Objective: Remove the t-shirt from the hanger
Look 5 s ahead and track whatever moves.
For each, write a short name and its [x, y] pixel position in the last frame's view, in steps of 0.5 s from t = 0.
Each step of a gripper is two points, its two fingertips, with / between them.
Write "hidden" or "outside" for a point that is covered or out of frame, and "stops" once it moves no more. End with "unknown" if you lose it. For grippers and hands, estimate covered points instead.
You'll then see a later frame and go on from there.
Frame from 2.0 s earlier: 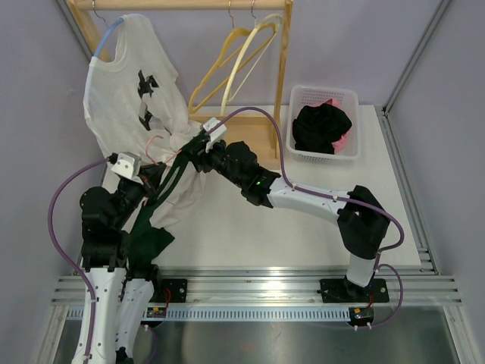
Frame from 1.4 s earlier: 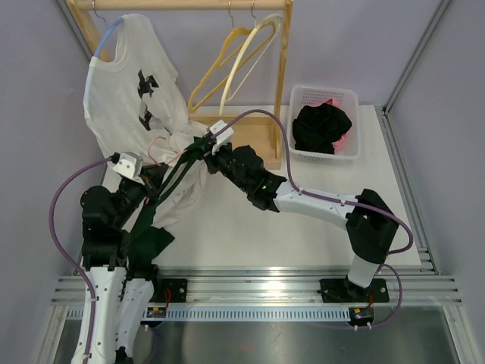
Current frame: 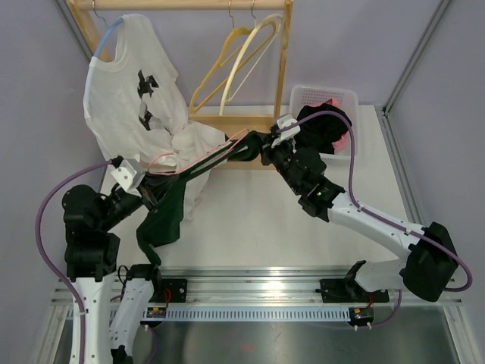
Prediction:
green and white t-shirt: [189, 178] [193, 187] [197, 197] [198, 199] [198, 200] [197, 200] [199, 200] [225, 192] [251, 183] [258, 187] [258, 189]
pink wire hanger: [191, 165] [186, 149] [181, 133] [168, 126] [169, 133] stops
robot's left gripper: [177, 173]/[178, 173] [176, 157]/[176, 158] [159, 140]/[159, 140] [144, 132]/[145, 132] [156, 132]/[157, 132] stops
robot's right gripper: [256, 133]/[256, 133] [239, 152]/[239, 152] [228, 183]/[228, 183] [224, 200]/[224, 200] [224, 233]/[229, 211] [219, 243]/[223, 220] [219, 222]/[220, 219] [255, 191]/[255, 191] [281, 170]/[281, 170] [250, 186]/[251, 186] [235, 177]/[257, 168]

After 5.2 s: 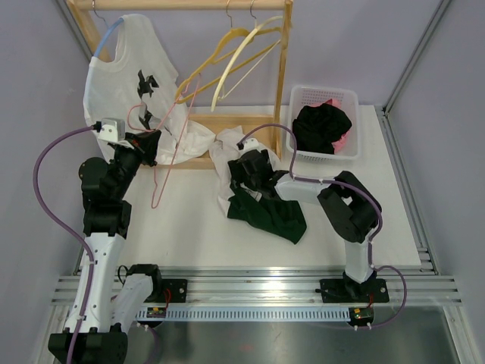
green and white t-shirt: [258, 189] [256, 186] [268, 198] [285, 195] [295, 150] [322, 110] [309, 125] [311, 129] [314, 132] stops
robot's right gripper: [237, 177]/[259, 169] [234, 178]/[254, 170] [259, 186]/[260, 185] [286, 169]/[288, 168] [307, 111]/[309, 111] [342, 54]/[344, 54] [321, 91]/[322, 91] [326, 116]/[327, 117] [336, 134]/[337, 136] [341, 117]/[351, 131] [323, 108]/[340, 124]

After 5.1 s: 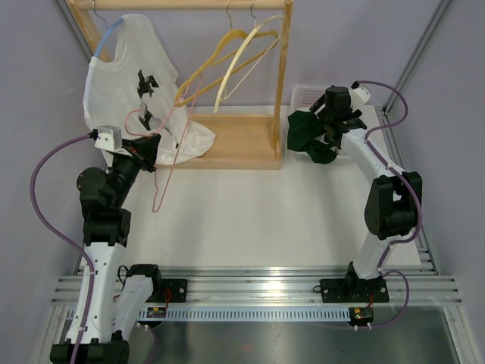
pink wire hanger: [168, 139] [168, 139] [168, 139] [168, 139] [166, 139] [163, 137] [159, 104] [156, 73] [177, 65] [199, 59] [204, 60]
robot's left gripper: [158, 133]/[158, 133] [158, 133]/[158, 133] [158, 133]/[158, 133] [158, 134]/[159, 134] [161, 138]/[162, 138] [150, 134]/[150, 134] [138, 99]/[139, 100] [151, 55]/[151, 55] [162, 29]/[163, 29] [199, 33]/[199, 33] [206, 33]/[206, 33]
robot's right gripper: [318, 107]/[334, 122] [309, 123]/[320, 138] [314, 118]/[326, 136] [315, 106]/[332, 123] [317, 112]/[334, 129] stops

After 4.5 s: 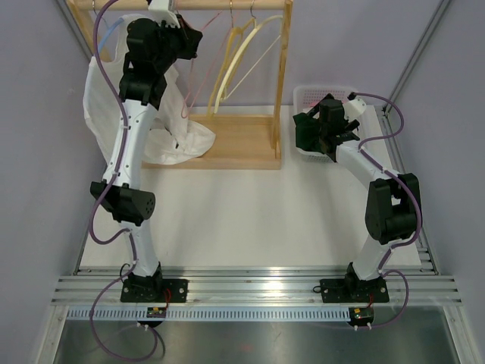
pink wire hanger: [199, 59] [205, 60] [212, 88] [229, 115] [239, 134] [241, 140] stops
robot's left gripper: [199, 33]/[199, 33] [206, 33]/[206, 33] [214, 37]/[216, 37] [213, 41]/[219, 42] [172, 37]/[192, 40] [125, 117]/[155, 124] [153, 157]/[178, 170] [180, 156]/[200, 170] [181, 161]/[201, 173] stops
robot's right gripper: [316, 111]/[334, 128] [316, 112]/[334, 129] [316, 112]/[334, 129] [316, 112]/[334, 129] [313, 114]/[332, 129] [310, 119]/[328, 133] [288, 134]/[304, 143] [270, 131]/[284, 137] [254, 128]/[267, 135] [251, 129]/[264, 137] [253, 135]/[265, 143]

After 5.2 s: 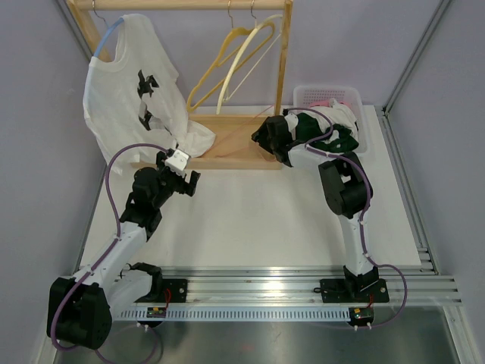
pink wire hanger: [241, 140] [241, 140] [241, 140] [241, 140] [241, 140] [241, 139] [241, 137] [240, 137] [240, 137] [232, 152] [216, 163]
robot's left gripper: [179, 161]/[200, 173] [179, 161]/[200, 173] [179, 161]/[200, 173] [179, 161]/[200, 173] [179, 161]/[200, 174] [179, 161]/[200, 174] [181, 162]/[201, 175] [182, 164]/[203, 178] [188, 168]/[207, 185] [201, 173]/[216, 193] [205, 178]/[216, 194]
robot's right gripper: [253, 136]/[264, 143] [253, 136]/[260, 141] [253, 138]/[257, 141] [253, 140]/[253, 141] [254, 142]/[254, 142] [253, 139]/[253, 139] [249, 136]/[249, 136] [250, 135]/[250, 135] [253, 138]/[253, 138] [239, 155]/[239, 155] [227, 166]/[227, 166]

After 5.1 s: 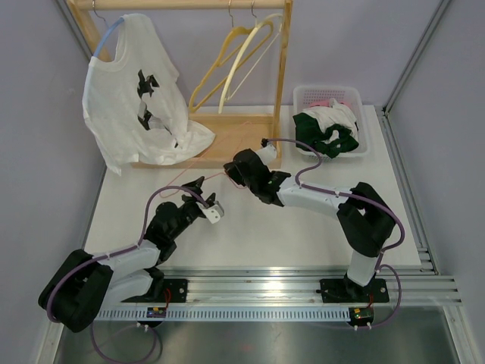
pink wire hanger: [214, 165] [210, 170] [208, 173] [207, 174] [206, 175] [206, 177] [207, 180] [216, 188] [224, 196] [187, 182] [159, 174]
robot's left gripper: [205, 178]/[215, 193] [209, 183]/[213, 189] [211, 185]/[212, 187] [211, 183]/[211, 183] [210, 185]/[210, 185] [209, 188]/[209, 188] [210, 189]/[210, 189] [215, 194]/[215, 194] [217, 203]/[217, 203] [192, 193]/[192, 193] [161, 168]/[161, 168]
robot's right gripper: [227, 166]/[227, 166] [222, 171]/[222, 171] [220, 176]/[220, 176] [221, 175]/[221, 175] [215, 175]/[221, 179] [209, 171]/[222, 181] [208, 167]/[225, 179] [234, 155]/[253, 164] [270, 144]/[290, 154] [274, 145]/[295, 155] [276, 145]/[297, 155]

